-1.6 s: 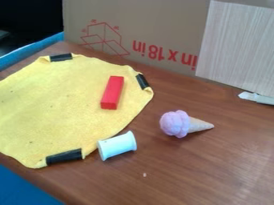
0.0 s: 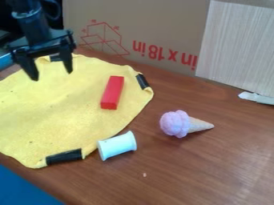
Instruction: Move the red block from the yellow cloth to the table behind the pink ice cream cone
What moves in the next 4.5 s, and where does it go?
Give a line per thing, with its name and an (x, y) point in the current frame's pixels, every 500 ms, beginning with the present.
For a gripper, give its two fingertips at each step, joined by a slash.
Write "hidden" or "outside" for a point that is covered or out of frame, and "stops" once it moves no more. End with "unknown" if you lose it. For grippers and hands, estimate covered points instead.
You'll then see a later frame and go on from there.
red block: (113, 92) (113, 92) (113, 93) (112, 93) (110, 93) (110, 91) (118, 79) (146, 83) (162, 90) (179, 98)
black robot gripper: (36, 80)/(70, 73) (67, 83)/(99, 78) (86, 94)/(116, 91) (92, 101)/(121, 99) (95, 102)/(120, 101) (98, 99)/(120, 98) (107, 87)/(129, 86) (135, 91)/(159, 91) (151, 99)/(174, 99) (167, 107)/(190, 107)

